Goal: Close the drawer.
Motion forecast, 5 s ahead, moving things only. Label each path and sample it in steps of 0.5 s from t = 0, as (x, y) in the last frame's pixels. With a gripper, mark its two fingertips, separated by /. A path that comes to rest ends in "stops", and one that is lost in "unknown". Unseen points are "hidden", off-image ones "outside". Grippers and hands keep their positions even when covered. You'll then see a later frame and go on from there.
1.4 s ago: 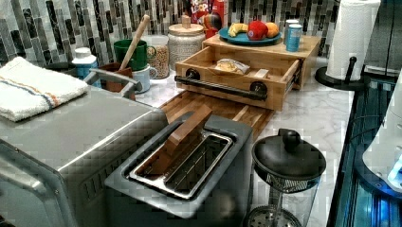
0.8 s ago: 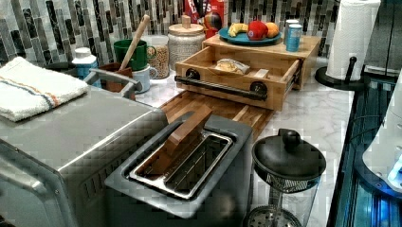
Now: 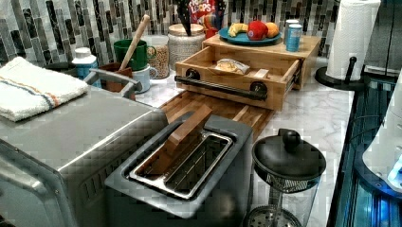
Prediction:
wooden drawer with black handle: (237, 76) (237, 76) (237, 76) (238, 76) (240, 74) (242, 73) (244, 71) (249, 66) (257, 60) (260, 57) (260, 57)
black robot gripper: (188, 36)/(190, 35) (184, 55)/(186, 54) (180, 75)/(182, 74) (185, 84)/(187, 83) (196, 87)/(198, 86) (207, 90)/(209, 89) (215, 90)/(217, 89) (221, 85)/(224, 84) (229, 77)/(231, 76) (234, 72)/(236, 71) (234, 72)/(237, 71)

